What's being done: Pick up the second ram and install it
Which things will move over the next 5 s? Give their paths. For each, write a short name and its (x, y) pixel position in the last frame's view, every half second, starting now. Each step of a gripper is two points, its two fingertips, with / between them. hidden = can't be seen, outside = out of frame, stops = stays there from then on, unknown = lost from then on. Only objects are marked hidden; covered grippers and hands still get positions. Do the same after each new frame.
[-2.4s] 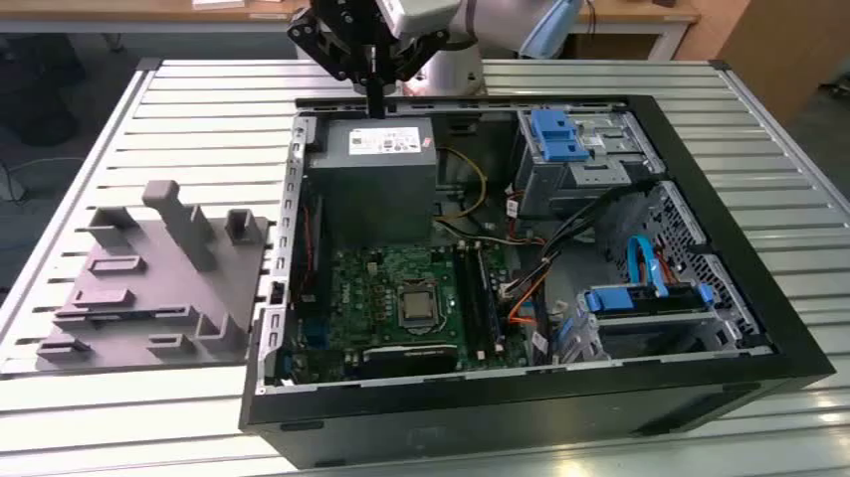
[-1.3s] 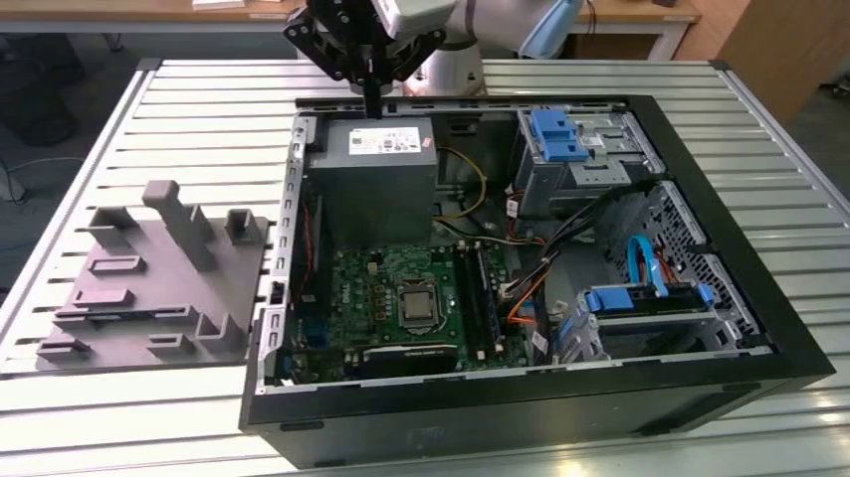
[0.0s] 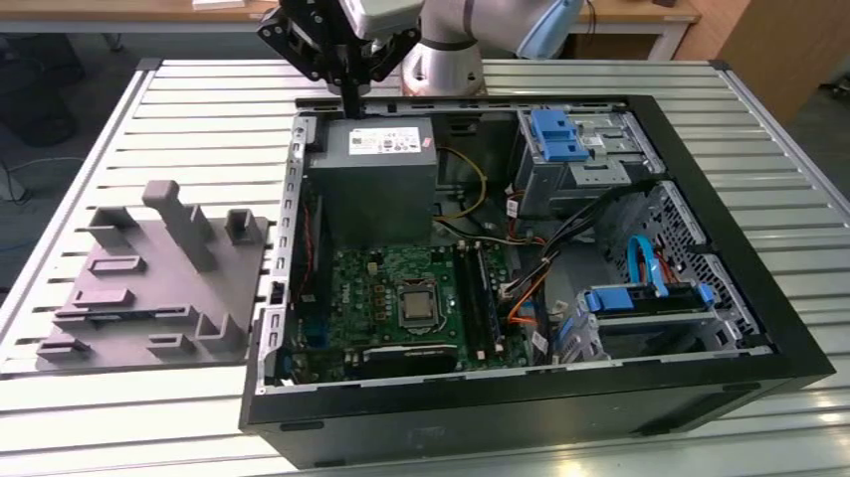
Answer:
gripper: (353, 118)/(353, 118) (348, 118)/(348, 118) (340, 118)/(340, 118) (328, 119)/(327, 119) (316, 119)/(316, 119) (306, 120)/(306, 120) (294, 121)/(294, 121) (280, 121)/(279, 121) (267, 122)/(267, 122) (256, 123)/(256, 123) (244, 123)/(244, 123)

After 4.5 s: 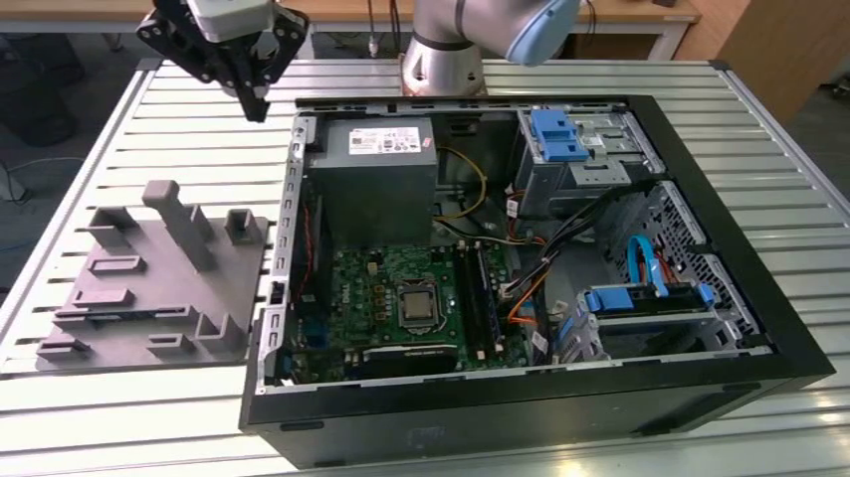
gripper: (256, 123)/(256, 123) (244, 123)/(244, 123) (229, 125)/(229, 125) (211, 127)/(211, 127) (193, 129)/(192, 129) (178, 131)/(178, 131) (166, 133)/(166, 133) (153, 135)/(153, 135) (141, 136)/(141, 136) (131, 138)/(131, 138) (123, 139)/(122, 139)

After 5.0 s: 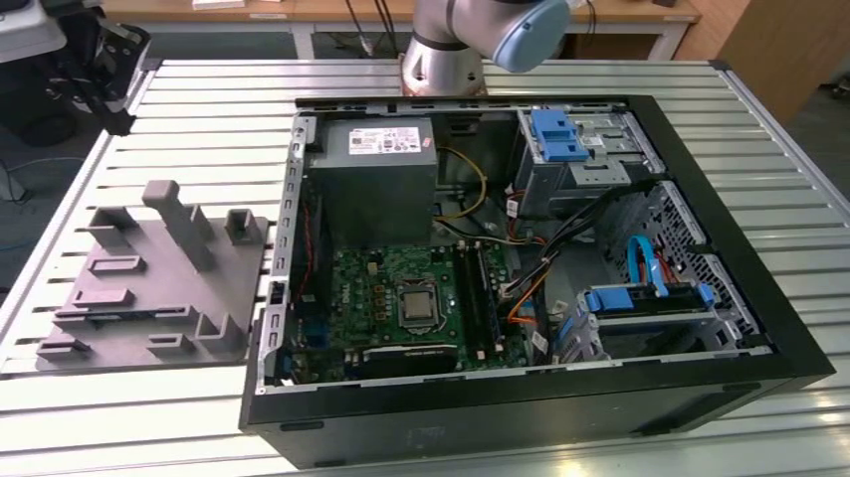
gripper: (123, 139)/(122, 139) (114, 142)/(114, 142) (105, 144)/(105, 144) (93, 151)/(93, 151) (83, 157)/(83, 157) (82, 158)/(82, 158) (81, 159)/(81, 159) (79, 163)/(79, 163) (78, 167)/(78, 167) (77, 171)/(77, 171) (77, 174)/(76, 174)

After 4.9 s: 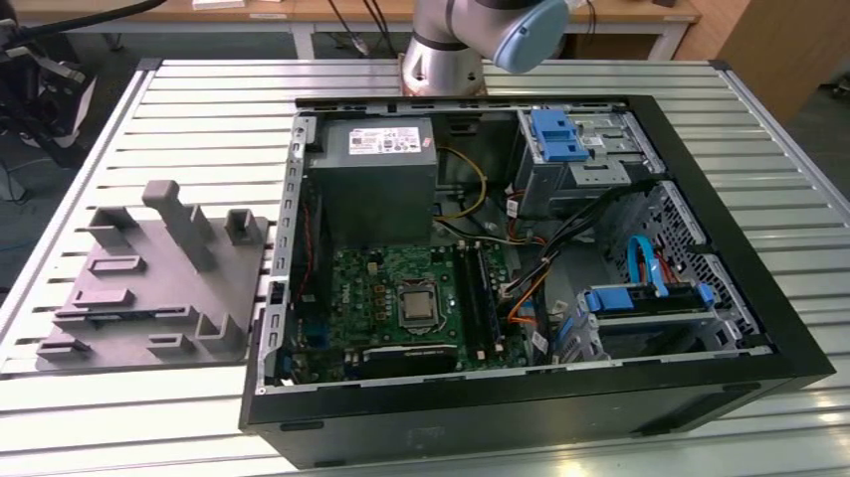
gripper: (77, 174)/(76, 174) (76, 177)/(76, 177) (76, 181)/(76, 181) (76, 185)/(76, 185) (78, 188)/(78, 188) (79, 192)/(79, 192) (81, 196)/(81, 196) (83, 200)/(83, 200) (85, 203)/(85, 203) (87, 206)/(86, 206) (88, 209)/(88, 209)

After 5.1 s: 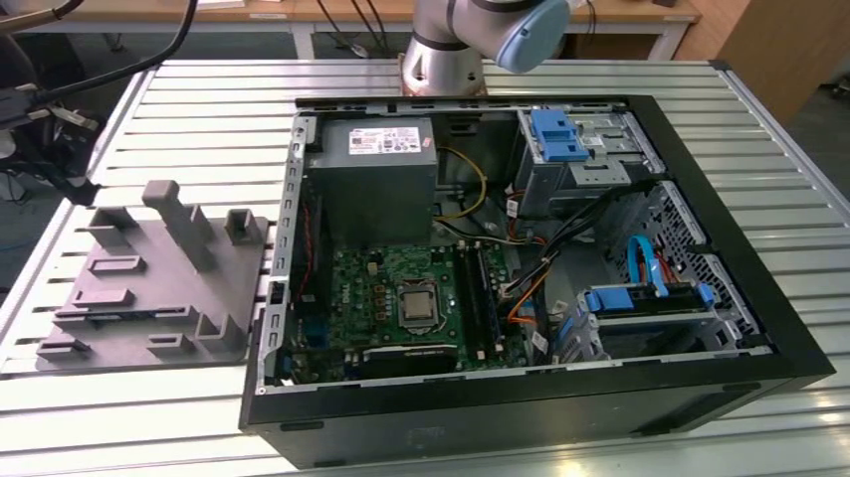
gripper: (89, 210)/(88, 210) (91, 213)/(90, 213) (93, 217)/(92, 217) (91, 227)/(91, 227) (92, 237)/(92, 237) (95, 245)/(94, 245) (96, 250)/(96, 250) (98, 255)/(97, 255) (99, 259)/(99, 259) (101, 263)/(101, 263) (103, 267)/(103, 267)

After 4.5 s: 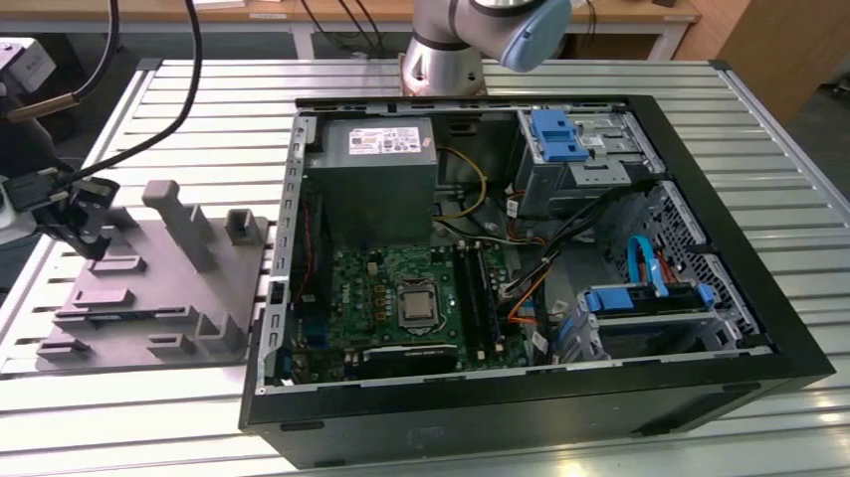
gripper: (101, 263)/(101, 263) (103, 267)/(103, 267) (104, 272)/(104, 272) (106, 276)/(106, 276) (107, 280)/(107, 280) (109, 283)/(108, 283) (110, 287)/(110, 287) (111, 291)/(111, 291) (111, 294)/(111, 294) (112, 297)/(112, 297) (113, 301)/(113, 301)

